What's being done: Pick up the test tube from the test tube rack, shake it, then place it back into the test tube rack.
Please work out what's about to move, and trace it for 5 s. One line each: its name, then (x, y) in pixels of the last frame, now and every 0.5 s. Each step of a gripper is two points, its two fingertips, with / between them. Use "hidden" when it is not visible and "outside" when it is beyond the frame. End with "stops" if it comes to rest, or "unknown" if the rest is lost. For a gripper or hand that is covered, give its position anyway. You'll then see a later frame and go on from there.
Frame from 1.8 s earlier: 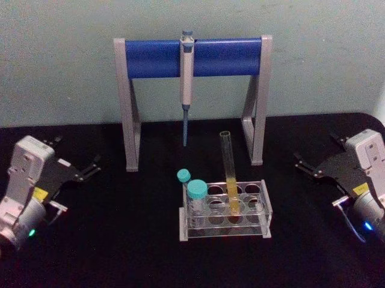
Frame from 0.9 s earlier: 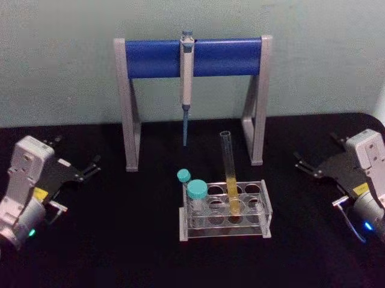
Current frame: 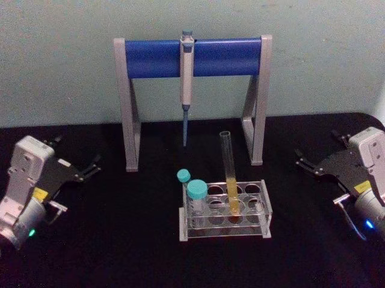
robot's right gripper: (299, 151)/(334, 132) (281, 136)/(315, 116) (243, 141)/(273, 116) (219, 151)/(247, 126) (216, 155)/(243, 132) (214, 159)/(241, 137) (214, 159)/(241, 138) (214, 159)/(241, 138) (219, 154)/(235, 142) (225, 151)/(231, 146) (225, 151)/(231, 146)

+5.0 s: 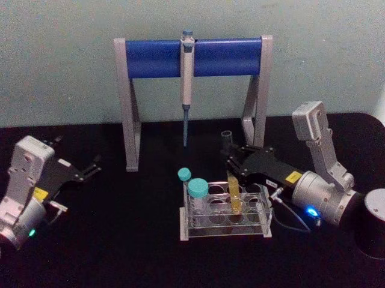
glass test tube with yellow liquid: (232, 173) (233, 166) (240, 143) (252, 133) (264, 124) (249, 128) (262, 133) (276, 139) (282, 141) (258, 135) (250, 131)
robot's right gripper: (225, 151)/(231, 146) (228, 143)/(235, 138) (238, 120)/(245, 114) (264, 99)/(272, 94) (263, 103)/(271, 98) (247, 108)/(254, 103) (243, 122)/(249, 115) (264, 137)/(270, 129) (282, 116)/(290, 110) (263, 103)/(271, 98) (234, 117)/(240, 111)

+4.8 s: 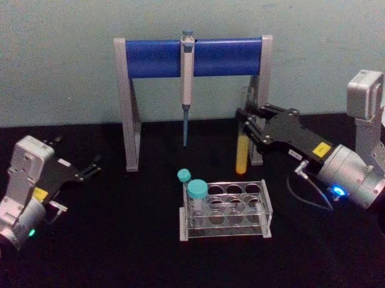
glass test tube with yellow liquid: (244, 131) (260, 131) (276, 131) (276, 128) (255, 125) (244, 143) (272, 137) (262, 131) (244, 126) (243, 128) (246, 131)
robot's right gripper: (241, 110)/(248, 104) (244, 129)/(249, 122) (275, 127)/(281, 120) (278, 101)/(286, 95) (246, 100)/(253, 95) (243, 119)/(248, 112) (272, 116)/(278, 110) (266, 98)/(274, 92) (242, 100)/(249, 94) (251, 120)/(257, 113) (264, 110)/(270, 104)

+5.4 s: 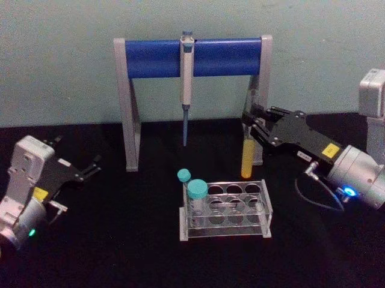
glass test tube with yellow liquid: (249, 134) (240, 144) (235, 152) (234, 157) (234, 161) (233, 165) (232, 168) (232, 171) (232, 174) stops
robot's right gripper: (247, 112)/(254, 107) (236, 123)/(242, 117) (232, 131)/(238, 125) (230, 135)/(236, 130) (229, 140)/(235, 134) (228, 144)/(234, 138) (227, 147)/(233, 142) (227, 150)/(232, 145) (226, 153)/(232, 147) (226, 153)/(231, 148) (223, 155)/(233, 145)

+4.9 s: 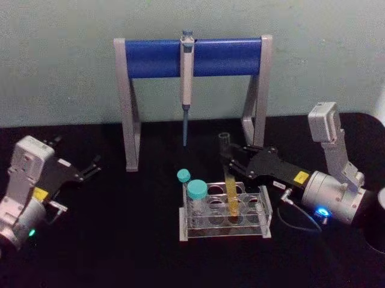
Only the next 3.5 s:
robot's right gripper: (224, 154)/(232, 146) (218, 159)/(237, 140) (217, 161)/(241, 137) (244, 132)/(274, 112) (279, 141)/(313, 130) (283, 149)/(317, 138) stops

